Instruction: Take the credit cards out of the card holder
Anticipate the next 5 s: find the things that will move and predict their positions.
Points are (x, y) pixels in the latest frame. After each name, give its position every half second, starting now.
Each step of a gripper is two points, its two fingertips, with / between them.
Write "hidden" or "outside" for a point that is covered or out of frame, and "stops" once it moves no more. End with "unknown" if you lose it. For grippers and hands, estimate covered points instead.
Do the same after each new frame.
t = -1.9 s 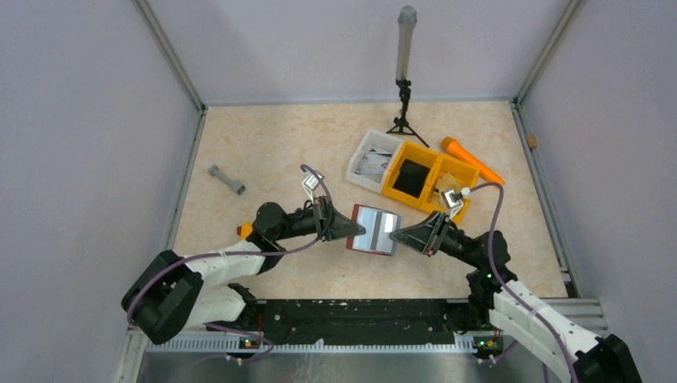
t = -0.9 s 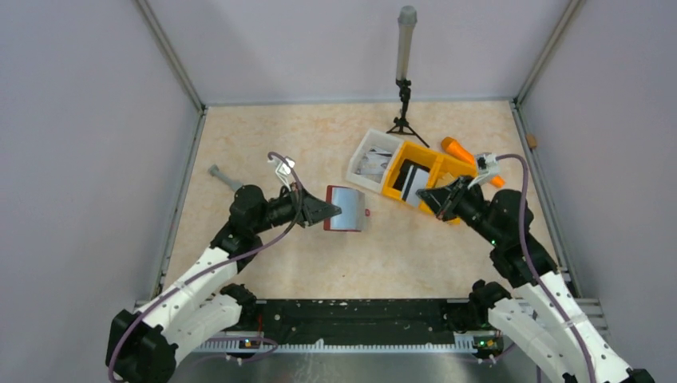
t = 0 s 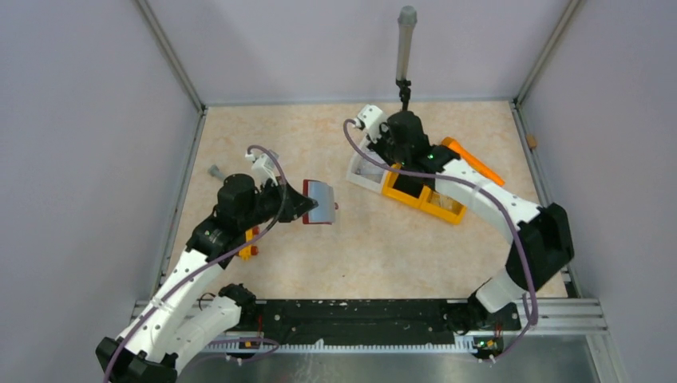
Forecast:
red card holder: (319, 202) (311, 204) (310, 204) (311, 204) (320, 198) (330, 191) (333, 176) (334, 176) (338, 178) (349, 187) (358, 206)
silver patterned card: hidden hidden hidden hidden hidden hidden hidden hidden hidden (367, 186) (368, 201)
robot's left gripper: (315, 202)/(315, 202) (308, 204)/(308, 204) (308, 204)/(308, 204) (308, 205)/(308, 205) (320, 205)/(320, 205) (327, 193)/(327, 193) (324, 176)/(324, 176) (325, 173)/(325, 173) (325, 177)/(325, 177) (329, 187)/(329, 187) (321, 201)/(326, 199)
robot's right gripper: (382, 145)/(382, 145) (380, 147)/(380, 147) (378, 153)/(379, 151) (368, 161)/(380, 144) (369, 195)/(392, 183) (380, 196)/(385, 209) (374, 189)/(368, 208) (363, 182)/(354, 202) (361, 167)/(353, 179) (367, 178)/(367, 178) (372, 200)/(372, 200)

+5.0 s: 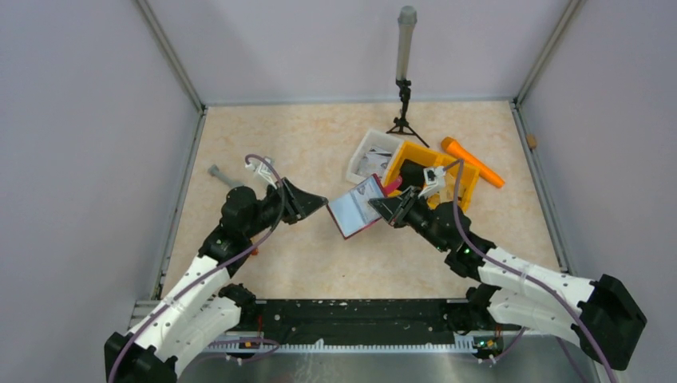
red card holder: (358, 206) (358, 205) (357, 203) (355, 203) (361, 202) (361, 203) (361, 203) (365, 203) (375, 200) (427, 170) (453, 159)
silver patterned card: (368, 201) (367, 200) (366, 198) (365, 198) (363, 202) (362, 202) (362, 202) (362, 204) (362, 202) (363, 200) (377, 169)
robot's left gripper: (321, 201)/(326, 199) (338, 206)/(340, 205) (355, 207)/(357, 206) (361, 201)/(361, 201) (360, 202)/(360, 202) (359, 203)/(359, 203) (359, 204)/(359, 204) (357, 205)/(357, 205) (355, 205)/(355, 205) (356, 204)/(356, 204) (374, 173)/(374, 173)
robot's right gripper: (372, 200)/(372, 200) (370, 203)/(370, 203) (369, 199)/(369, 199) (369, 199)/(369, 199) (378, 200)/(379, 201) (380, 200)/(380, 200) (382, 200)/(382, 200) (387, 200)/(387, 200) (398, 196)/(398, 197) (439, 173)/(439, 173) (475, 160)/(476, 160)

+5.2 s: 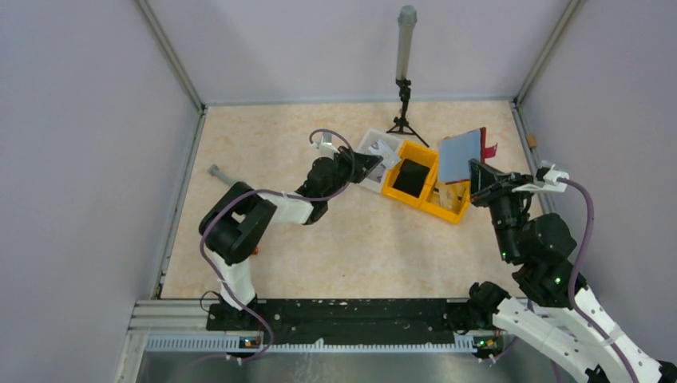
red card holder: (462, 156) (466, 156) (468, 157) (461, 160) (436, 166) (405, 178) (386, 192) (366, 207) (365, 211) (370, 224) (376, 237)
robot's left gripper: (381, 157)/(381, 157) (375, 151)/(375, 151) (375, 156)/(375, 155) (372, 161)/(377, 149) (378, 172)/(387, 162) (368, 193)/(369, 192) (367, 198)/(366, 197) (365, 207)/(368, 206) (365, 221)/(368, 219) (360, 233)/(365, 230) (361, 236)/(366, 233)
robot's right gripper: (474, 161)/(475, 161) (480, 162)/(480, 162) (482, 163)/(483, 163) (481, 164)/(482, 164) (449, 169)/(450, 169) (426, 178)/(426, 178) (397, 193)/(397, 193) (386, 202)/(386, 202) (385, 206)/(385, 206) (385, 219)/(385, 219) (378, 232)/(379, 232)

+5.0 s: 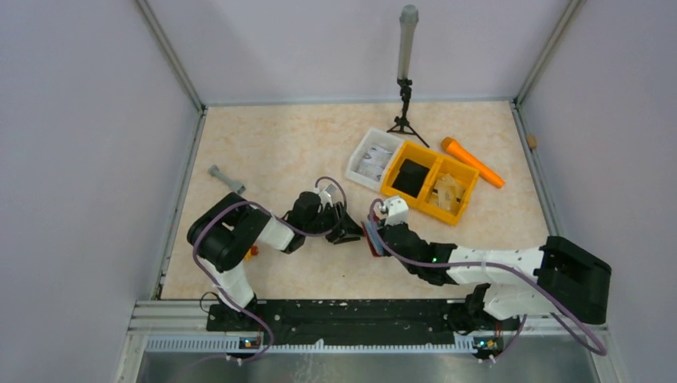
robot's left gripper: (361, 236)/(366, 233) (361, 236)/(366, 232) (337, 231)/(347, 228) (340, 231)/(350, 230) (347, 233)/(363, 234) (349, 238)/(361, 238) (353, 234)/(358, 233) (356, 238)/(359, 237) (357, 238)/(359, 238) (351, 241)/(353, 241) (336, 235)/(339, 234)
robot's right gripper: (379, 232)/(380, 232) (358, 244)/(368, 237) (360, 242)/(376, 232) (412, 222)/(429, 221) (422, 247)/(434, 252) (421, 257)/(425, 259) (420, 253)/(421, 254) (391, 236)/(391, 236) (358, 231)/(358, 231) (354, 241)/(354, 241) (354, 240)/(354, 240)

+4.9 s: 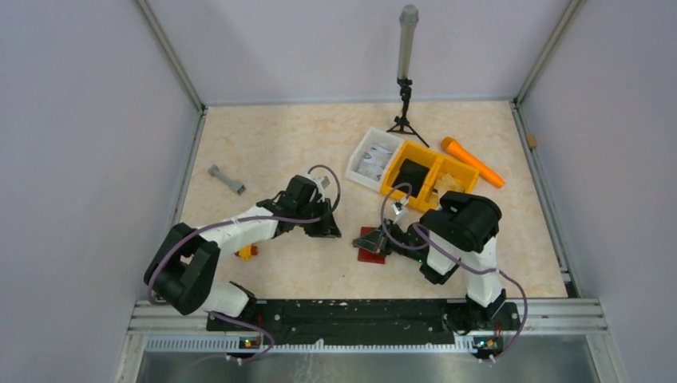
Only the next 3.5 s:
robot's left gripper: (337, 235)/(341, 235) (329, 235)/(333, 235) (315, 229)/(322, 228) (273, 203)/(296, 198) (238, 199)/(270, 192) (218, 200)/(247, 190) (232, 190)/(259, 185) (230, 188)/(258, 183)
robot's right gripper: (355, 241)/(355, 241) (354, 234)/(357, 235) (349, 218)/(360, 217) (398, 194)/(421, 193) (465, 190)/(496, 202) (475, 198)/(503, 209) (465, 187)/(494, 194) (459, 180)/(488, 186)

